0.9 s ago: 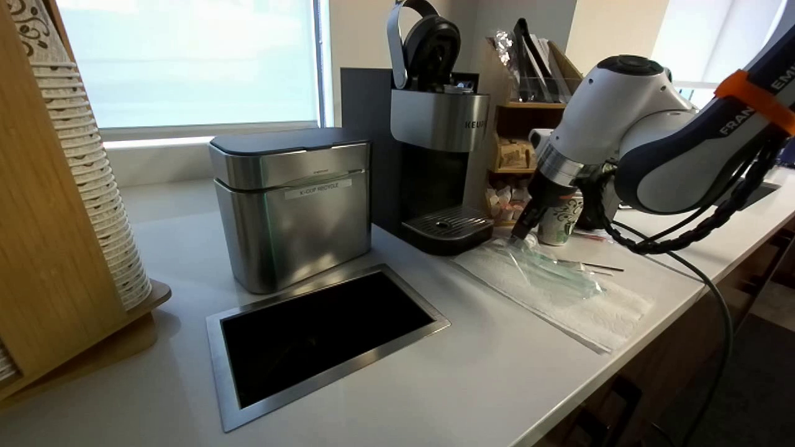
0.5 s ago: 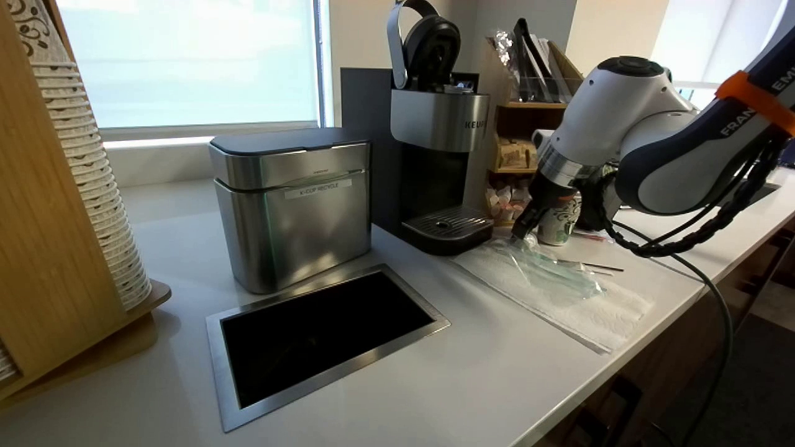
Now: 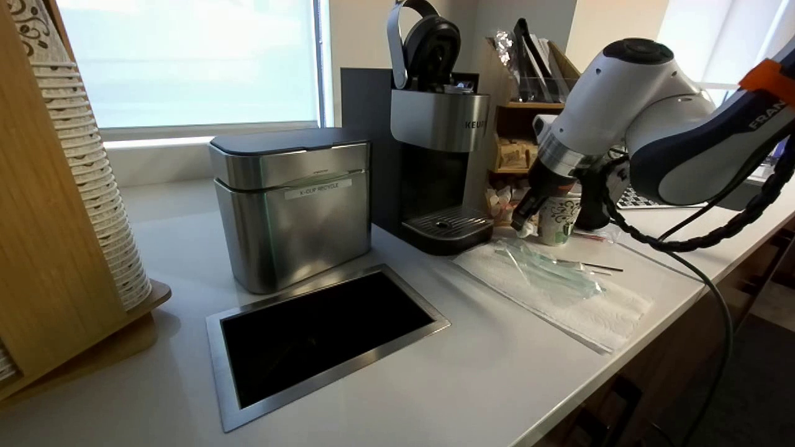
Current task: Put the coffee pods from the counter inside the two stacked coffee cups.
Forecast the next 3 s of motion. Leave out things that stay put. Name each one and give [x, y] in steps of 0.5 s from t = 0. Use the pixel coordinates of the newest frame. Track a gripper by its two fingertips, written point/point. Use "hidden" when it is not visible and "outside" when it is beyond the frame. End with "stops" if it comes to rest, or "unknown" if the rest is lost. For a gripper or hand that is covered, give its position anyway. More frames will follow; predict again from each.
small coffee pod: [518, 226] [521, 212] [548, 185] [577, 167] [590, 158] [577, 159] [564, 160]
gripper: [518, 222]/[514, 227] [520, 209]/[516, 214] [547, 179]/[542, 185] [579, 163]/[574, 168] [594, 152]/[590, 158] [576, 147]/[573, 154] [563, 147]/[557, 160]

